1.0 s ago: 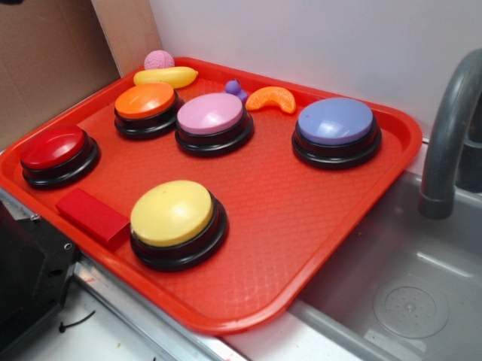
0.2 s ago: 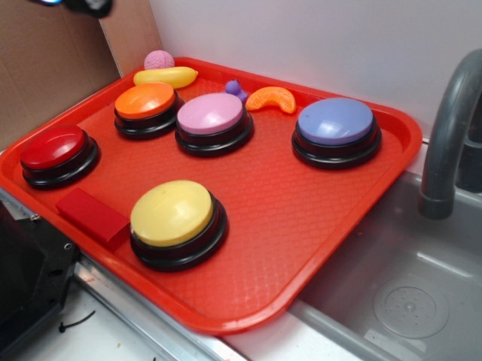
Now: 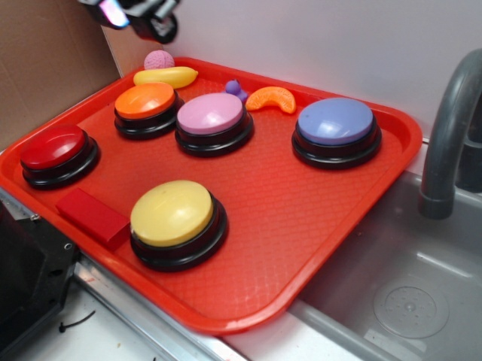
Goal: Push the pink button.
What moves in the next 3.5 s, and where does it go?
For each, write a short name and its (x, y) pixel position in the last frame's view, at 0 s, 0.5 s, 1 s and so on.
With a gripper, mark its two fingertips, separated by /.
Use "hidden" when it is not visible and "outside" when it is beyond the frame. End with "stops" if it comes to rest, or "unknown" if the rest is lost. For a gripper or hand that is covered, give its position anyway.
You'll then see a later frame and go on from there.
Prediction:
robot's right gripper: (133, 27)/(169, 37) (189, 80)/(223, 97) (206, 96)/(239, 114) (213, 99)/(246, 117) (198, 99)/(228, 121) (185, 72)/(218, 96) (173, 65)/(206, 89) (161, 60)/(196, 82)

